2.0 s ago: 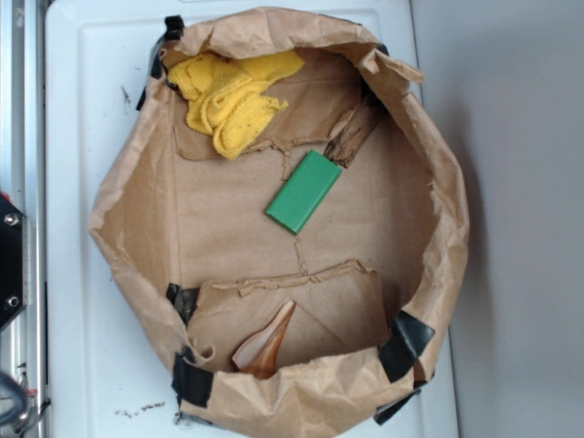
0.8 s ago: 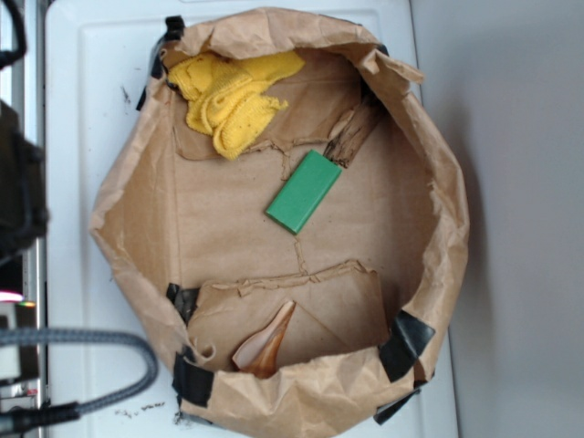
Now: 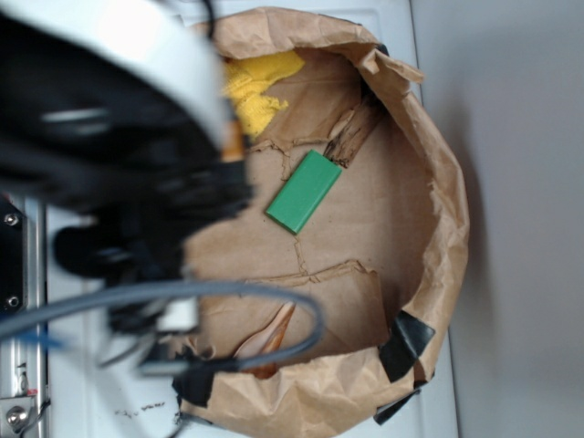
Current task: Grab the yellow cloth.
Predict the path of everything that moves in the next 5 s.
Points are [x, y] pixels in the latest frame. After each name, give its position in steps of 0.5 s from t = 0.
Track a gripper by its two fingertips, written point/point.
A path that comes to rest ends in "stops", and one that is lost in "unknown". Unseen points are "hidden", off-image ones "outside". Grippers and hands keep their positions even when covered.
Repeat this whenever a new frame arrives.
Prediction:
yellow cloth: [232, 95] hidden [232, 95] [232, 95] [232, 95] [232, 95] [235, 97] [237, 99] [239, 102] stops
brown piece of wood: [355, 130] [355, 130] [355, 130] [355, 130] [355, 130] [355, 130] hidden hidden hidden hidden [362, 141]
robot gripper: [151, 287]/[173, 146] [244, 232]/[274, 109] [278, 184]/[315, 81] [275, 173]/[312, 75] [255, 151]/[297, 59] [239, 132]/[279, 50] [246, 151]/[281, 73] [252, 157]/[285, 81] [258, 164]/[289, 89] [252, 165]/[285, 87] [213, 163]/[256, 65]

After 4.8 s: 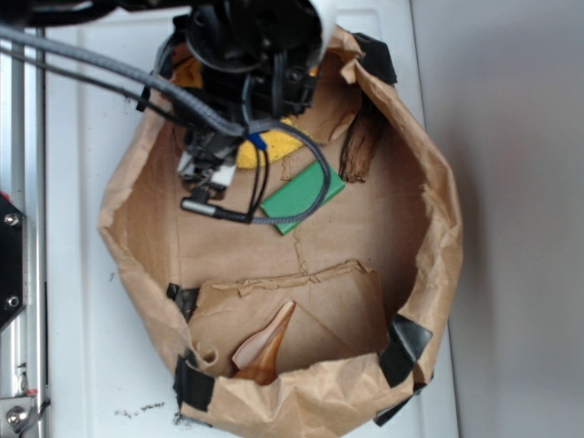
robot gripper: [219, 155]/[265, 59] [204, 174]/[243, 75] [219, 141]/[259, 48] [236, 109]/[277, 22] [233, 128]/[272, 41] [250, 156]/[283, 75] [272, 173]/[299, 100] [280, 166]/[305, 100] [274, 151]/[303, 87] [253, 170]/[284, 92] [231, 190]/[266, 96]

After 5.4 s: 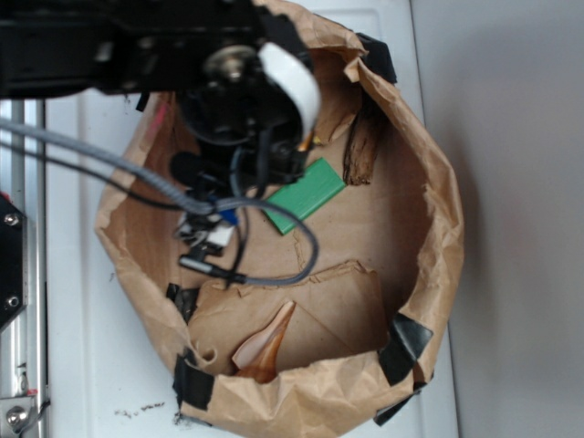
robot gripper: [214, 205]/[251, 100] [259, 159]/[296, 60] [261, 160]/[296, 66] [263, 172]/[295, 85] [287, 164]/[310, 100] [286, 149]/[307, 94] [271, 147]/[297, 87] [245, 149]/[282, 71] [235, 164]/[269, 87] [245, 159]/[267, 107] [255, 150]/[267, 123]

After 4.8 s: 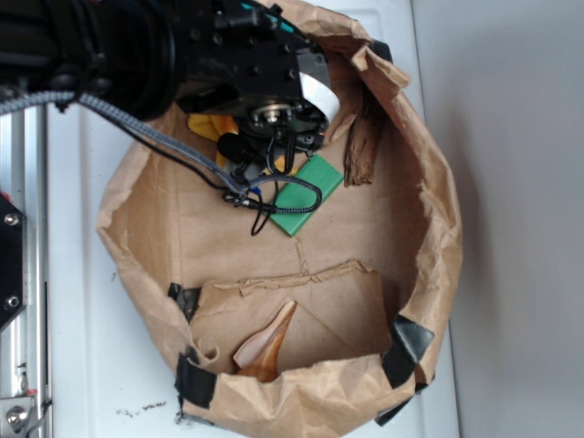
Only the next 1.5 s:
yellow cloth: [243, 111] [243, 111] [243, 102] [240, 97]
robot gripper: [254, 153]/[268, 119] [259, 141]/[268, 123] [269, 119]/[277, 100] [266, 100]/[275, 82]

